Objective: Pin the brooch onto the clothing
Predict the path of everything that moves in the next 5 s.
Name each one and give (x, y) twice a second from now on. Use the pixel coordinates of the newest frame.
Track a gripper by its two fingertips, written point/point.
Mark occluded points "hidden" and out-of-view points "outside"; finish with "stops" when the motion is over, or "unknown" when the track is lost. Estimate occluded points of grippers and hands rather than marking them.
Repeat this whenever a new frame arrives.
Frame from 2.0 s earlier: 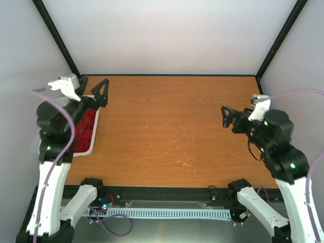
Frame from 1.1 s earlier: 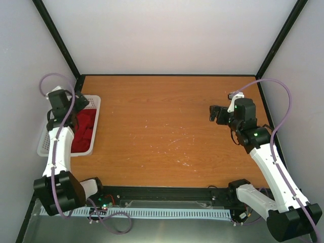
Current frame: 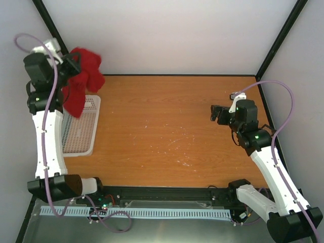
red T-shirt: (82, 80) (158, 96) (163, 150) (163, 150) (161, 149) (153, 141) (151, 133) (153, 124) (157, 114) (194, 148) (196, 152)
robot's left gripper: (79, 55)/(80, 54) (140, 82)/(145, 83) (140, 119)/(153, 118) (176, 110)/(188, 114) (177, 139)/(181, 141) (149, 105)/(149, 105) (158, 106)/(158, 106) (152, 89)/(152, 89) (115, 82)/(116, 85) (148, 91)/(149, 91) (184, 133)/(188, 136)
robot's right gripper: (213, 106)/(233, 108) (213, 105)/(233, 108) (197, 118)/(214, 120) (197, 142)/(213, 148) (208, 133)/(224, 140) (180, 142)/(192, 144) (168, 132)/(178, 133) (168, 110)/(168, 110) (204, 71)/(204, 71) (210, 95)/(210, 95) (223, 104)/(223, 104)

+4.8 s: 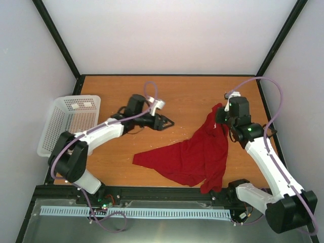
red T-shirt: (195, 154) (197, 149) (198, 148) (198, 147) (199, 146) (202, 114) (203, 117) (178, 129) (149, 122) (138, 112) (138, 112)
robot's left gripper: (168, 122)/(174, 124) (195, 134)/(199, 140) (204, 139)/(205, 143) (203, 136)/(207, 140) (207, 136)/(207, 136) (181, 89)/(181, 89) (118, 68)/(118, 68) (130, 40)/(130, 41) (122, 72)/(138, 75) (128, 84)/(145, 85) (160, 132)/(173, 135)
robot's right gripper: (221, 108)/(221, 108) (232, 88)/(232, 88) (231, 87)/(231, 87) (231, 87)/(231, 87) (232, 86)/(232, 86) (254, 74)/(254, 74) (295, 99)/(295, 99) (241, 59)/(241, 59) (205, 91)/(215, 89) (188, 102)/(199, 103) (189, 92)/(197, 94)

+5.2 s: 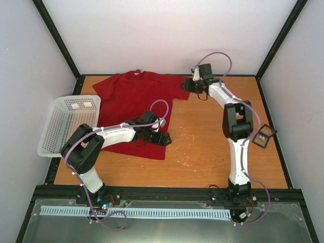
red T-shirt: (138, 112) (145, 116) (153, 118) (161, 119) (169, 119) (174, 120) (171, 123) (170, 125) (170, 129) stops
robot's left gripper: (157, 140)/(171, 142) (166, 152)/(178, 153) (192, 161)/(203, 162) (189, 137)/(199, 141) (147, 136)/(162, 135) (137, 159)/(151, 154) (138, 148)/(150, 143) (133, 157)/(147, 151) (134, 161)/(146, 152) (125, 96)/(137, 86) (124, 83)/(136, 77)
robot's right gripper: (180, 87)/(188, 88) (173, 92)/(180, 93) (203, 100)/(211, 102) (211, 93)/(222, 95) (179, 125)/(193, 125) (186, 144)/(201, 145) (179, 146)/(194, 147) (181, 152)/(197, 154) (190, 156)/(206, 160) (203, 97)/(219, 103) (203, 87)/(216, 92)

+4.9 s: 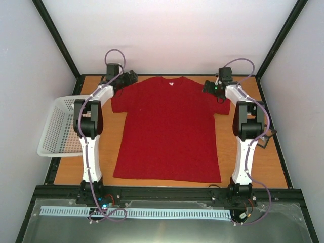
robot's left gripper: (124, 82)/(136, 76) (115, 90)/(126, 83) (113, 83)/(125, 77) (137, 124)/(149, 118) (135, 158)/(144, 149) (134, 109)/(146, 107) (142, 108)/(159, 118) (149, 116)/(165, 127) (161, 110)/(177, 120) stops
robot's right gripper: (203, 89)/(217, 94) (211, 88)/(224, 95) (214, 86)/(227, 92) (176, 129)/(190, 131) (184, 151)/(198, 154) (220, 112)/(238, 119) (247, 127)/(264, 138) (256, 134)/(267, 144) (256, 136)/(265, 144) stops

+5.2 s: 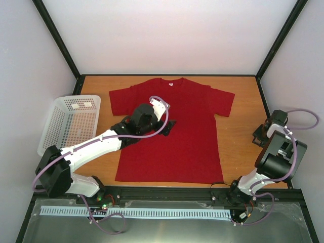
small sparkly brooch: hidden hidden hidden hidden hidden hidden (173, 131) (168, 127) (166, 129) stops
robot's left gripper: (160, 111)/(176, 122) (160, 111)/(176, 121) (161, 111)/(176, 122) (161, 111)/(176, 122) (161, 111)/(176, 122) (158, 111)/(174, 119) (157, 123)/(166, 120) (164, 129)/(168, 124) (165, 130)/(167, 126) (166, 128)/(166, 128) (165, 130)/(165, 130)
robot's right gripper: (259, 136)/(267, 142) (259, 136)/(266, 142) (259, 136)/(266, 142) (260, 136)/(265, 141) (256, 133)/(261, 138) (199, 128)/(204, 129) (172, 130)/(175, 129) (167, 126)/(170, 125) (166, 129)/(169, 127) (166, 128)/(169, 127) (171, 129)/(182, 120)

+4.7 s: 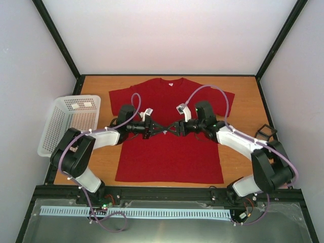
small sparkly brooch: (165, 132) (165, 131) (165, 133) (163, 141) (162, 140) (162, 139) (167, 136) (168, 141) (167, 141) (167, 140) (163, 129)
robot's left gripper: (166, 130)/(166, 130) (164, 130)/(164, 130) (165, 132)/(165, 132) (162, 141)/(162, 141) (162, 138)/(162, 138) (162, 138)/(162, 138) (156, 139)/(160, 131) (158, 132)/(159, 142) (167, 140)/(166, 146) (167, 141)/(167, 143) (165, 133)/(165, 133)
robot's right gripper: (166, 128)/(172, 125) (173, 136)/(183, 121) (175, 145)/(180, 123) (167, 145)/(167, 136) (165, 142)/(165, 137) (164, 138)/(164, 138) (169, 136)/(169, 136) (171, 142)/(171, 142) (169, 141)/(169, 141) (168, 140)/(168, 140) (169, 138)/(172, 128)

